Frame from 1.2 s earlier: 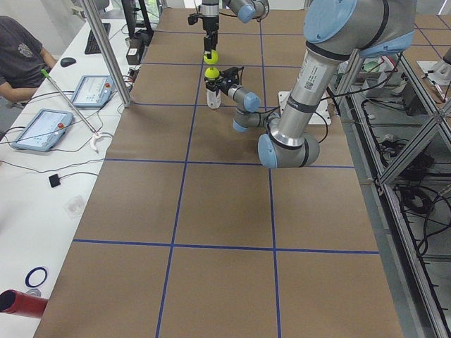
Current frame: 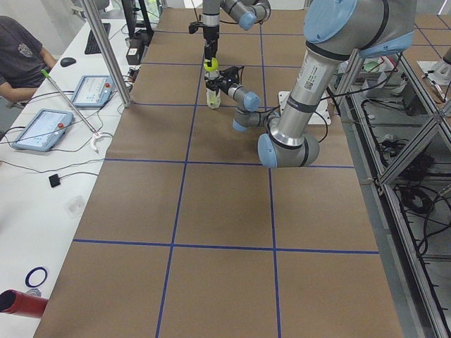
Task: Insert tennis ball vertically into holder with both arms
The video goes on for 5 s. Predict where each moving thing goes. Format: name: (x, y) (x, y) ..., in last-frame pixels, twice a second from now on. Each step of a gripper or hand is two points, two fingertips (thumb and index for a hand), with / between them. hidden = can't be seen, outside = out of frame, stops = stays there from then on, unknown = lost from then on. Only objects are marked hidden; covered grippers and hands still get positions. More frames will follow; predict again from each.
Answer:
yellow tennis ball: (211, 65) (211, 66) (212, 70) (212, 80) (213, 91) stops
person's hand: outside outside outside outside outside outside (37, 60)/(35, 64) (2, 19)/(0, 16) (2, 19)/(0, 16) (6, 24)/(4, 22) (32, 54)/(31, 57)
robot's left gripper: (206, 78)/(219, 72) (205, 78)/(219, 72) (205, 77)/(219, 72) (205, 76)/(218, 71) (206, 76)/(218, 71) (205, 76)/(218, 70) (208, 80)/(223, 74) (199, 99)/(212, 89) (169, 123)/(179, 111) (152, 164)/(160, 149) (156, 202)/(165, 186)
robot's right gripper: (210, 67)/(213, 62) (210, 67)/(213, 63) (211, 68)/(214, 64) (211, 69)/(214, 64) (210, 68)/(215, 62) (206, 62)/(210, 56) (201, 56)/(206, 50) (197, 45)/(200, 39) (195, 35)/(197, 28) (197, 29)/(198, 21) (203, 18)/(203, 11)

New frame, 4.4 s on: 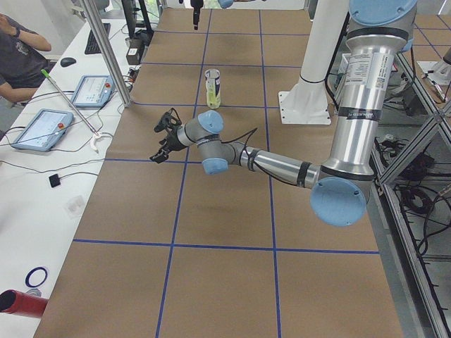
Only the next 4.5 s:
person's hand: (1, 20)/(0, 16) (28, 49)/(26, 51) (46, 69)/(44, 74) outside outside outside outside outside outside outside
robot's left gripper: (152, 157)/(161, 143) (155, 196)/(163, 181) (170, 218)/(177, 197) (179, 217)/(182, 193) stops
robot's right gripper: (197, 30)/(198, 22) (201, 19)/(202, 12) (211, 15)/(212, 8) (217, 16)/(218, 9) stops

